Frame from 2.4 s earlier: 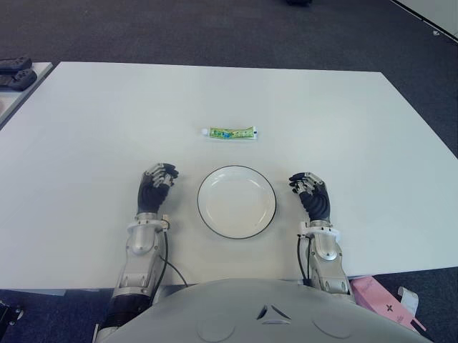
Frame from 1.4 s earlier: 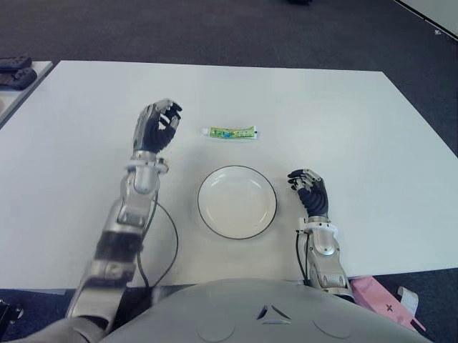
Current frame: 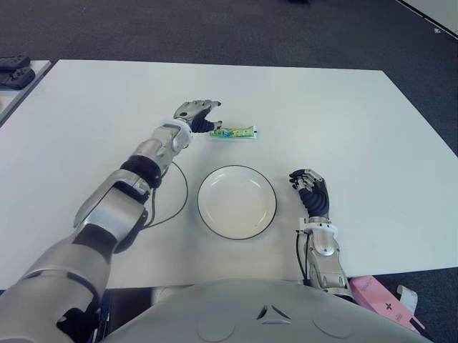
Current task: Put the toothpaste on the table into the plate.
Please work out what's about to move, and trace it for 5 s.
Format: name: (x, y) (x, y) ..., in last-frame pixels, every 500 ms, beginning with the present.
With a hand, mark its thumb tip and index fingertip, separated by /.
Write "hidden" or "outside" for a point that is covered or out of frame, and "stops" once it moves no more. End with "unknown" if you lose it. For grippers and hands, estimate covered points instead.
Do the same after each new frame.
green toothpaste tube: (231, 133) (231, 133) (235, 135) (241, 137) (243, 139) (242, 139) (239, 140) (231, 142) (223, 145) (216, 147) (208, 150)
left robot hand: (221, 122)/(220, 104) (223, 144)/(226, 128) (226, 151)/(231, 135) (233, 153)/(238, 138) (235, 155)/(240, 140) (232, 155)/(239, 140) (227, 155)/(236, 141) (218, 157)/(228, 143) (209, 158)/(221, 145) (201, 161)/(213, 148) (190, 162)/(202, 149)

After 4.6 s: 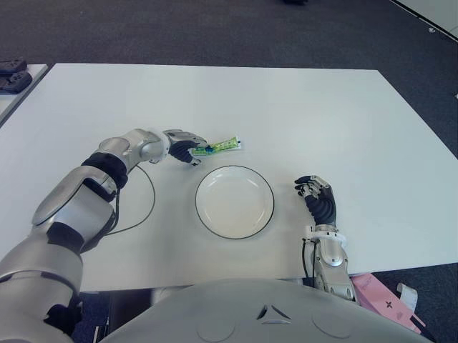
green toothpaste tube: (215, 148) (206, 150) (207, 151) (207, 151) (207, 151) (207, 151) (207, 152) (207, 154) (206, 157) (206, 159) (195, 161)
left robot hand: (199, 162)/(211, 149) (188, 162)/(200, 149) (185, 144)/(195, 128) (197, 134)/(204, 114) (204, 131)/(208, 112) (216, 141)/(218, 125) (224, 154)/(225, 144) (228, 151)/(225, 140) (227, 148)/(224, 138) (226, 146)/(223, 135) (214, 146)/(211, 134)

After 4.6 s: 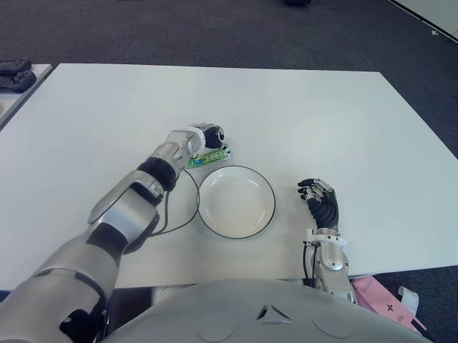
green toothpaste tube: (205, 159) (193, 162) (180, 164) (170, 166) stops
left robot hand: (226, 146)/(223, 135) (211, 146)/(208, 133) (196, 147)/(193, 131) (185, 147)/(181, 130) (184, 146)/(182, 129) (178, 145)/(178, 127) (169, 146)/(172, 129) (167, 154)/(172, 140) (165, 162)/(172, 149) (163, 171)/(172, 157) (167, 175)/(176, 159)

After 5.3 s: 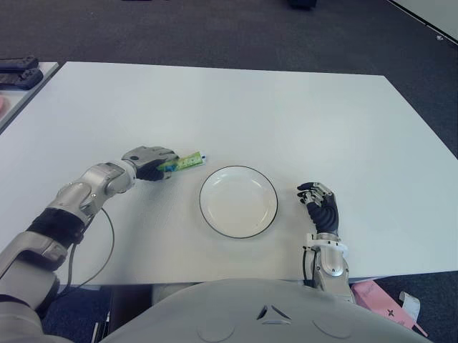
green toothpaste tube: (177, 164) (180, 159) (181, 154) (181, 152) (179, 150) (177, 149) (175, 149) (176, 146) (181, 141) (185, 135) (199, 135)
left robot hand: (170, 175)/(179, 158) (178, 169)/(183, 152) (181, 164)/(184, 147) (182, 161)/(186, 144) (179, 157)/(183, 144) (175, 154)/(181, 144) (173, 151)/(179, 143) (174, 149)/(180, 140) (179, 145)/(185, 134) (184, 141)/(190, 128) (197, 142)/(204, 128)

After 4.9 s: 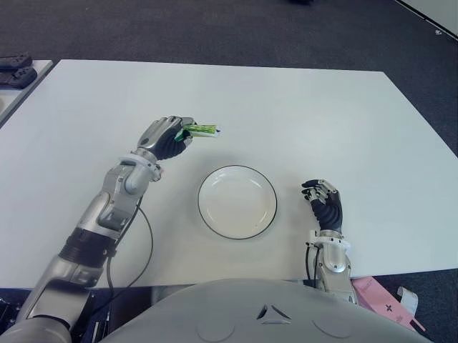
green toothpaste tube: (192, 131) (226, 150) (245, 180) (248, 191) (249, 203) (248, 214) (248, 204) stops
left robot hand: (191, 139)/(197, 124) (221, 155)/(232, 141) (237, 183)/(251, 172) (240, 193)/(254, 183) (242, 204)/(259, 190) (244, 219)/(271, 185) (247, 219)/(268, 174) (244, 196)/(253, 154) (213, 179)/(220, 150) (183, 162)/(188, 146) (169, 161)/(172, 151)

